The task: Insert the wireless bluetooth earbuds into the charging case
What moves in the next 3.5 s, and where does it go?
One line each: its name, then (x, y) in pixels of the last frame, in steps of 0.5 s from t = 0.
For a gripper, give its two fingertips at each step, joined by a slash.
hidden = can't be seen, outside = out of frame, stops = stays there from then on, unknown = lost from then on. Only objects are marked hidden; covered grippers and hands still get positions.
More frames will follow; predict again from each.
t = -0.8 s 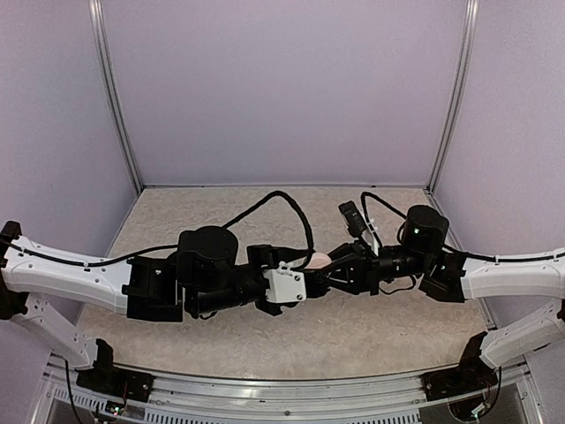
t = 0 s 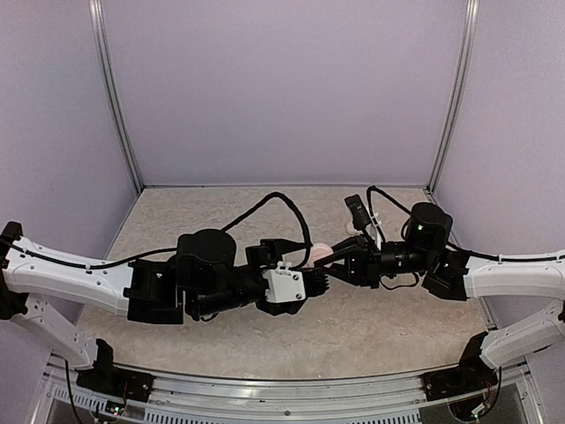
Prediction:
pink round charging case: (320, 254) (328, 224) (330, 228) (346, 237) (353, 245) stops
robot's left gripper: (310, 246)/(316, 286) (263, 204)/(294, 247) (226, 190)/(266, 216) (225, 194)/(264, 218) (226, 197)/(265, 220) (210, 190)/(247, 199) (174, 204)/(206, 197) (179, 247)/(209, 239)
robot's right gripper: (316, 264)/(315, 259) (325, 229)/(328, 227) (327, 233)/(331, 233) (347, 247)/(351, 248) (350, 246)/(360, 247) (362, 235)/(383, 235) (376, 224)/(398, 222) (383, 251)/(405, 247)

